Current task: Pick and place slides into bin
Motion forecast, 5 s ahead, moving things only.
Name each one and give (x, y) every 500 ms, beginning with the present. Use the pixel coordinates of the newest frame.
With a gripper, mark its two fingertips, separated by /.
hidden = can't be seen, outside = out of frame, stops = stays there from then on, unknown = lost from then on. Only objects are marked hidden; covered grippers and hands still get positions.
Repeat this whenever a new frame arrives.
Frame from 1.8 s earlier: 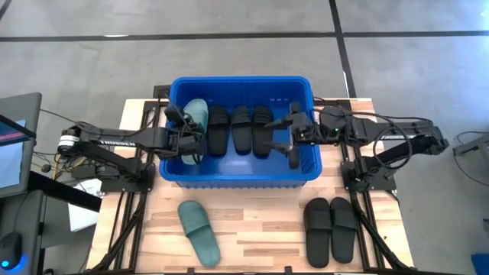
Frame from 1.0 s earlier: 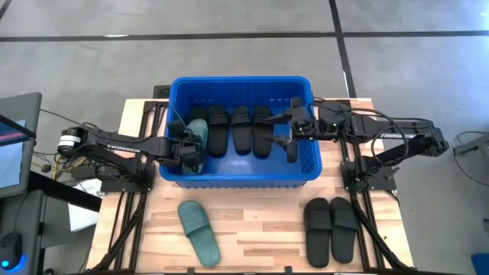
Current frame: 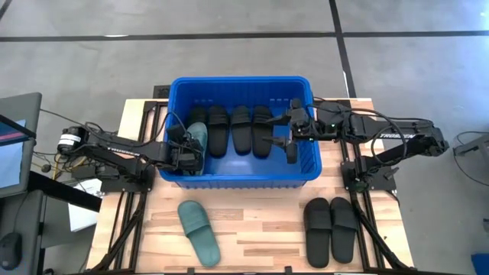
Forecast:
robot's left gripper: (191, 142)/(191, 142) (190, 141)/(190, 143) (191, 145)/(192, 149) (192, 142)/(194, 147) (199, 132)/(200, 139) (201, 112)/(205, 120) (192, 138)/(194, 148) (182, 176)/(181, 186) (177, 215)/(177, 224) (192, 233)/(193, 242) (195, 228)/(198, 235)
robot's right gripper: (263, 137)/(264, 123) (263, 138)/(264, 123) (263, 139)/(264, 124) (263, 140)/(264, 125) (264, 142)/(265, 127) (268, 165)/(265, 149) (269, 195)/(263, 179) (240, 215)/(235, 200) (229, 206)/(225, 190) (258, 201)/(251, 183) (285, 192)/(277, 174)

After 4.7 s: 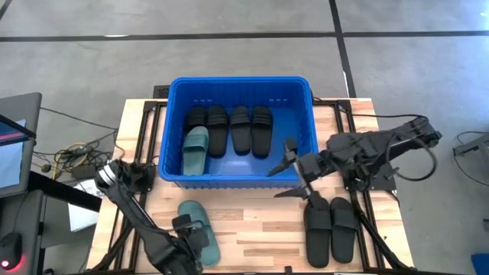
teal slide sandal: (199, 233) (199, 233) (199, 233) (199, 233) (199, 233) (198, 233) (198, 232) (198, 230) (199, 231) (209, 243) (220, 225)
robot's left gripper: (197, 237)/(199, 245) (197, 229)/(200, 236) (197, 230)/(199, 237) (195, 232)/(198, 240) (188, 227)/(191, 234) (195, 221)/(198, 228) (195, 224)/(198, 231) (192, 219)/(194, 225) (192, 215)/(192, 216) (200, 223)/(200, 223) (223, 214)/(223, 214)
robot's right gripper: (274, 196)/(266, 178) (286, 193)/(277, 175) (286, 194)/(278, 176) (285, 192)/(277, 175) (285, 193)/(277, 175) (285, 193)/(277, 175) (286, 193)/(278, 175) (286, 193)/(278, 175) (283, 187)/(276, 170) stops

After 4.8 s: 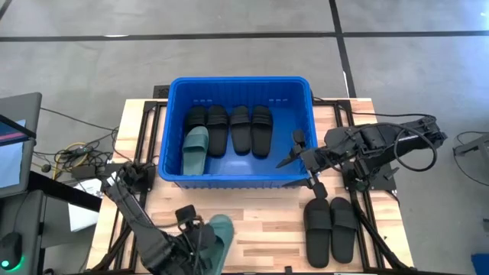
teal slide sandal: (215, 250) (229, 187) (232, 137) (224, 124) (222, 133) (221, 139) (221, 143) (220, 145) (219, 147) stops
robot's left gripper: (209, 228)/(209, 228) (236, 178)/(236, 178) (228, 111)/(228, 111) (221, 107)/(221, 107) (222, 119)/(222, 119) (219, 128)/(219, 128) (216, 133)/(216, 133) (215, 136)/(215, 136) (214, 141)/(214, 141) (215, 145)/(215, 145) (214, 143)/(215, 147)
robot's right gripper: (284, 186)/(277, 169) (286, 185)/(279, 169) (289, 167)/(285, 150) (291, 152)/(289, 135) (290, 148)/(289, 131) (288, 140)/(288, 123) (285, 141)/(285, 125) stops

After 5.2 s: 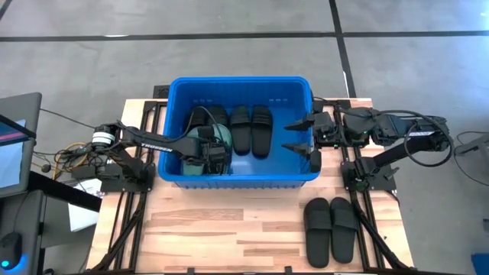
robot's left gripper: (214, 143)/(215, 150) (216, 139)/(217, 148) (215, 141)/(214, 151) (210, 141)/(209, 151) (210, 128)/(211, 138) (199, 100)/(202, 112) (204, 115)/(203, 130) (238, 139)/(236, 152) (250, 143)/(247, 156) stops
robot's right gripper: (282, 145)/(283, 128) (283, 147)/(283, 130) (283, 148)/(283, 132) (283, 149)/(283, 133) (283, 146)/(283, 130) (283, 147)/(284, 131) (297, 178)/(297, 163) (321, 201)/(321, 187) (339, 223)/(342, 209) (345, 226)/(350, 212) (345, 228)/(349, 215)

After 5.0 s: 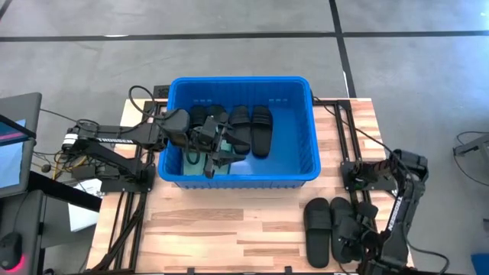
black slide sandal: (318, 232) (318, 232) (317, 232) (307, 235) (288, 240) (272, 242) stops
black slide sandal: (343, 230) (343, 230) (342, 229) (332, 231) (310, 233) (297, 238) (301, 238) stops
robot's left gripper: (250, 144)/(247, 156) (251, 142)/(248, 154) (250, 144)/(248, 156) (250, 145)/(247, 157) (238, 144)/(234, 157) (218, 130)/(216, 143) (225, 125)/(224, 137) (226, 128)/(227, 140) (216, 104)/(221, 116) (198, 59)/(207, 70) (200, 59)/(208, 68)
robot's right gripper: (345, 228)/(349, 215) (341, 229)/(346, 217) (341, 218)/(344, 213) (329, 218)/(329, 217) (302, 221)/(303, 221) (292, 232)/(293, 226) (303, 244)/(304, 226) (309, 234)/(313, 216) (300, 172)/(303, 160) (301, 86)/(316, 71) (302, 67)/(316, 53)

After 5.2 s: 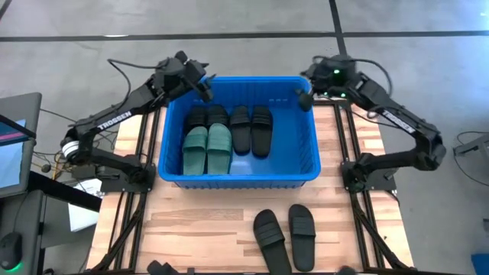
black slide sandal: (262, 131) (262, 131) (262, 131) (262, 131) (262, 131) (262, 130) (265, 123) (270, 117) (272, 118) (269, 122) (264, 123)
robot's left gripper: (209, 65)/(215, 74) (196, 64)/(203, 74) (184, 73)/(191, 83) stops
robot's right gripper: (290, 88)/(298, 74) (270, 125)/(271, 109) (260, 132)/(262, 117) (260, 127)/(262, 115) (259, 123)/(262, 112) (259, 119)/(260, 115) (265, 116)/(265, 116) (272, 109)/(272, 109) (275, 110)/(275, 110) (272, 111)/(272, 111) (263, 109)/(263, 109)

